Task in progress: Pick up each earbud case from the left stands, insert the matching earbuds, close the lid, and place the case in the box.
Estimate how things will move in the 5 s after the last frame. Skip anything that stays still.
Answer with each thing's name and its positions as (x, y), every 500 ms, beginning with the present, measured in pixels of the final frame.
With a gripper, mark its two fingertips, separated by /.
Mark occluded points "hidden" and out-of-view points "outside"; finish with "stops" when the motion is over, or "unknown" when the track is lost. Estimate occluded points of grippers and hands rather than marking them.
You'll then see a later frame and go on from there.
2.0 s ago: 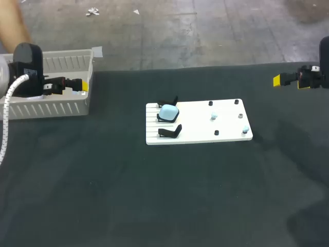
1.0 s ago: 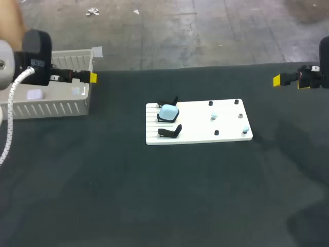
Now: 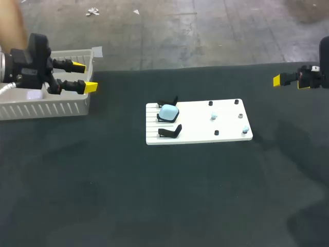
robot's left gripper: (85, 70)/(96, 86) (111, 75)/(116, 95) (139, 83)/(140, 104) (148, 88)/(152, 107) (148, 91)/(153, 111) (152, 99)/(155, 119) (157, 101)/(159, 122) (162, 105)/(164, 125) (165, 107)/(166, 122) (168, 110)/(169, 121) (169, 111)/(170, 121)

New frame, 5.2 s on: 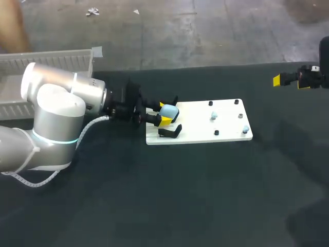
light blue earbud case: (169, 112) (169, 112) (169, 112) (170, 103) (171, 94) (178, 92) (186, 91) (193, 90) (187, 87) (182, 86) (179, 85)
robot's left gripper: (169, 111)/(171, 121) (170, 113)/(171, 120) (170, 113)/(171, 118) (167, 103)/(168, 108) (171, 95)/(172, 101) (187, 88)/(188, 94) (195, 89)/(196, 95) (196, 92)/(197, 98) (191, 90)/(192, 96) (182, 87)/(183, 93) (183, 87)/(184, 93)
robot's right gripper: (276, 84)/(299, 86) (276, 84)/(299, 86) (276, 84)/(299, 86) (276, 84)/(299, 86) (251, 90)/(274, 89) (219, 100)/(240, 97) (208, 97)/(228, 93) (207, 92)/(227, 88) (219, 93)/(238, 89) (239, 109)/(262, 103) (245, 113)/(271, 104)

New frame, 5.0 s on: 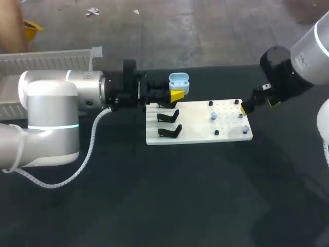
light blue earbud: (246, 129) (246, 129) (246, 129) (246, 129) (246, 129) (246, 129) (246, 129) (246, 129) (246, 129) (247, 127) (246, 116)
robot's right gripper: (245, 113)/(271, 104) (246, 115)/(273, 106) (245, 126)/(274, 115) (240, 134)/(268, 119) (238, 138)/(262, 124) (242, 134)/(256, 127) (243, 133)/(255, 127) (242, 133)/(254, 128) (244, 133)/(253, 129) (246, 132)/(251, 130) (243, 120)/(248, 117)

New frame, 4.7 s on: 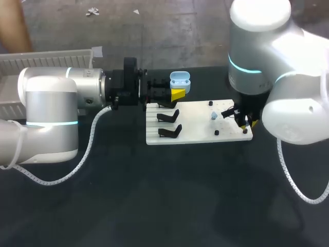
light blue earbud: (247, 123) (245, 111) (246, 107) (239, 105) (224, 100) (217, 98) (215, 95) (205, 79) (193, 72) (186, 73) (183, 77)
robot's right gripper: (245, 128)/(250, 126) (242, 116)/(248, 113) (243, 111)/(249, 108) (242, 111)/(249, 110) (219, 102)/(225, 103) (216, 100)/(222, 102) (216, 100)/(222, 102) (205, 81)/(211, 83) (191, 69)/(198, 70) (186, 74)/(192, 75) (183, 78)/(190, 78)

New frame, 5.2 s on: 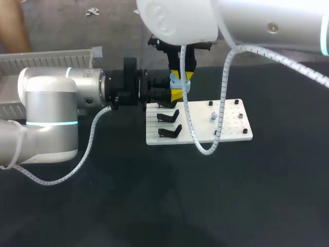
robot's right gripper: (183, 78)/(189, 79) (182, 79)/(188, 79) (183, 79)/(189, 80) (183, 82)/(189, 83) (177, 80)/(190, 82) (173, 76)/(204, 81) (190, 85)/(227, 92) (195, 87)/(231, 96) (200, 91)/(235, 102) (209, 109)/(242, 121) (205, 114)/(236, 126)

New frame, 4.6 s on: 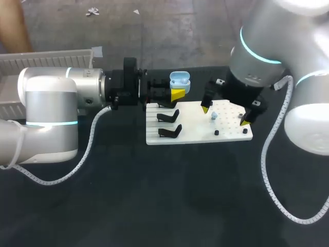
robot's right gripper: (208, 112)/(241, 123) (205, 114)/(234, 126) (207, 112)/(229, 123) (207, 114)/(225, 122) (208, 115)/(221, 121) (208, 114)/(220, 120) (209, 115)/(219, 120) stops

